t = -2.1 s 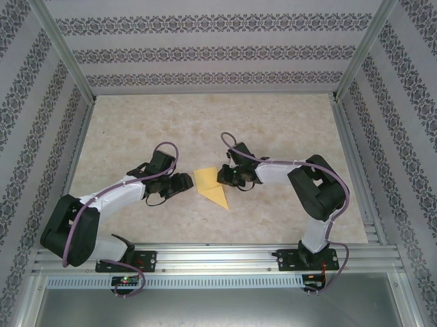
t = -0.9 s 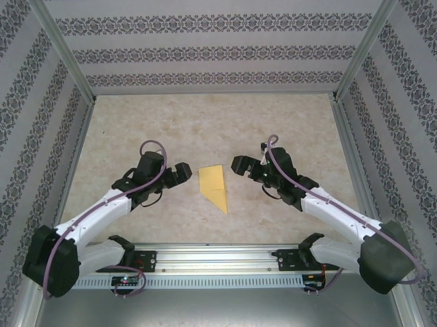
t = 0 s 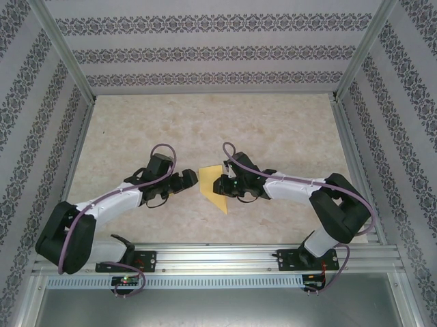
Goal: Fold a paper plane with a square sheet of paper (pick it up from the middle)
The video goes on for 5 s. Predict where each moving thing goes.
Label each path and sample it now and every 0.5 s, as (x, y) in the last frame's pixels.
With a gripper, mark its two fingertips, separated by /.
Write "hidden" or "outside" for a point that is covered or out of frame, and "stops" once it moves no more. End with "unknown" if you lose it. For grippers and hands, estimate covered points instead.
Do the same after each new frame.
robot's left gripper: (177, 190)/(195, 180) (185, 189)/(201, 180) (196, 188)/(212, 181) (201, 190)/(215, 184) (206, 187)/(216, 182) (211, 184)/(213, 183) (213, 181)/(214, 181) (213, 182)/(214, 182) (214, 182)/(214, 181) (213, 182)/(214, 182) (202, 180)/(210, 177)
robot's right gripper: (214, 190)/(217, 191) (217, 191)/(220, 192) (219, 192)/(221, 193) (219, 191)/(222, 192) (219, 190)/(222, 192) (223, 183)/(228, 185) (219, 198)/(228, 193) (213, 200)/(220, 194) (214, 200)/(219, 195) (217, 196)/(217, 195) (216, 195)/(216, 195)

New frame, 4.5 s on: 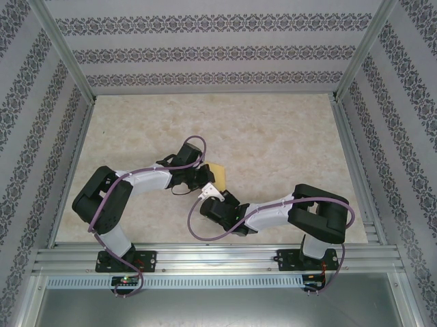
yellow folded paper: (216, 183) (216, 182) (215, 181) (215, 181) (216, 181) (215, 181) (214, 181) (214, 181) (215, 182) (212, 182) (208, 183)
robot's left gripper: (213, 182)/(214, 182) (201, 180)/(210, 176) (188, 175)/(200, 169) (191, 179)/(202, 174) (196, 180)/(207, 176) (201, 178)/(217, 171) (201, 180)/(213, 174) (207, 177)/(208, 176) (207, 177)/(208, 177) (204, 179)/(209, 177) (185, 172)/(201, 163)

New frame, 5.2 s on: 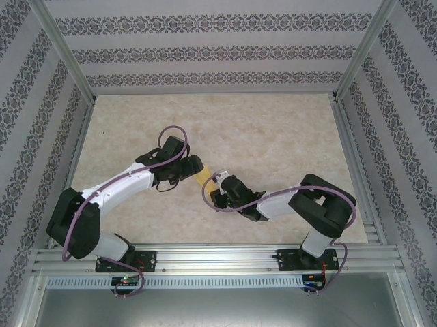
robot's left gripper: (182, 176)/(198, 167) (187, 183)/(202, 175) (193, 179)/(209, 170) (190, 182)/(199, 177) (193, 180)/(196, 178) (193, 181)/(197, 179) (191, 178)/(200, 174) (184, 170)/(197, 165) (173, 170)/(187, 165) (169, 175)/(183, 169) (173, 176)/(186, 170)

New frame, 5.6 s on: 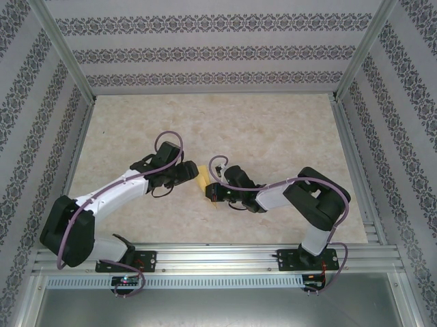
robot's left gripper: (179, 179)/(194, 172) (186, 182)/(202, 173) (193, 180)/(198, 177) (196, 178)/(198, 178) (197, 177)/(199, 176) (197, 177)/(199, 176) (186, 175)/(198, 169) (179, 177)/(191, 171) (189, 177)/(199, 172) (197, 178)/(206, 173) (201, 177)/(209, 172)
robot's right gripper: (204, 192)/(205, 192) (206, 196)/(206, 196) (202, 197)/(205, 196) (204, 201)/(208, 198) (206, 198)/(208, 195) (209, 196)/(209, 196) (207, 195)/(207, 195) (203, 192)/(204, 192) stops

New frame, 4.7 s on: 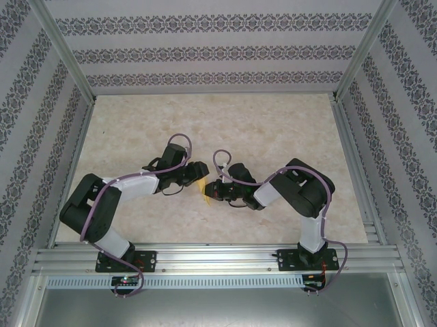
robot's right gripper: (202, 192)/(202, 192) (202, 192)/(202, 192) (202, 192)/(203, 192) (206, 192)/(206, 193) (205, 195)/(206, 195) (206, 197)/(208, 197) (210, 199)/(211, 200) (210, 195)/(210, 195) (204, 197)/(204, 197) (205, 199)/(205, 199) (205, 206)/(205, 206)

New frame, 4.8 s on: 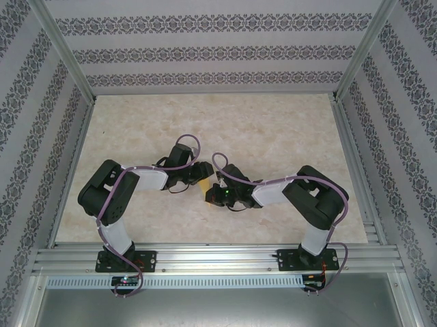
robot's right gripper: (205, 201)/(205, 201) (207, 208)/(208, 208) (197, 191)/(198, 192) (203, 196)/(206, 197) (201, 190)/(201, 190) (205, 195)/(205, 195) (201, 188)/(202, 188) (205, 193)/(205, 193) (208, 195)/(209, 196) stops

